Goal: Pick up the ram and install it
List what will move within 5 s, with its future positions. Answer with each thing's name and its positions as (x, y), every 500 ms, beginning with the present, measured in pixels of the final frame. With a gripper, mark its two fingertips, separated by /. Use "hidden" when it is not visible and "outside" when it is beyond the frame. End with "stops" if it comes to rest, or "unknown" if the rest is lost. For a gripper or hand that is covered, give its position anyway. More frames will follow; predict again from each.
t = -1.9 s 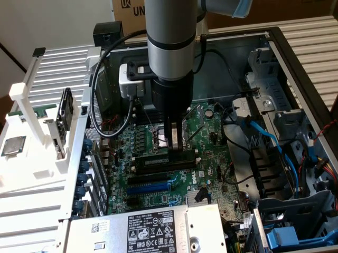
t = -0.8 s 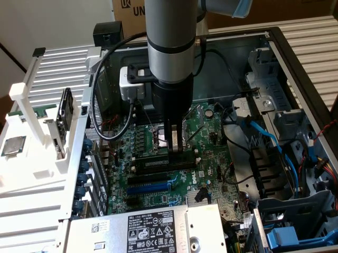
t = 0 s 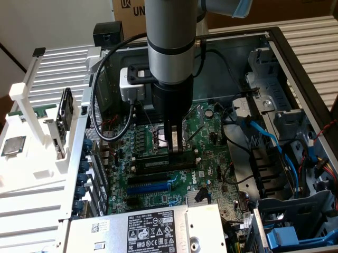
black robot gripper: (175, 159)/(175, 157) (175, 161)/(175, 155) (175, 161)/(174, 154) (174, 160)/(173, 152) (172, 160)/(171, 151) (171, 159)/(170, 150) (170, 158)/(169, 150) (170, 156)/(169, 150) stops

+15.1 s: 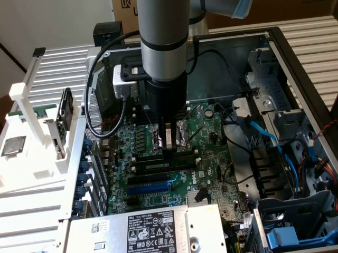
black robot gripper: (168, 158)/(167, 155) (168, 158)/(167, 155) (168, 158)/(167, 155) (168, 158)/(167, 155) (168, 158)/(167, 155) (168, 158)/(167, 156) (168, 159)/(167, 156) (168, 155)/(167, 153) (167, 152)/(167, 149) stops

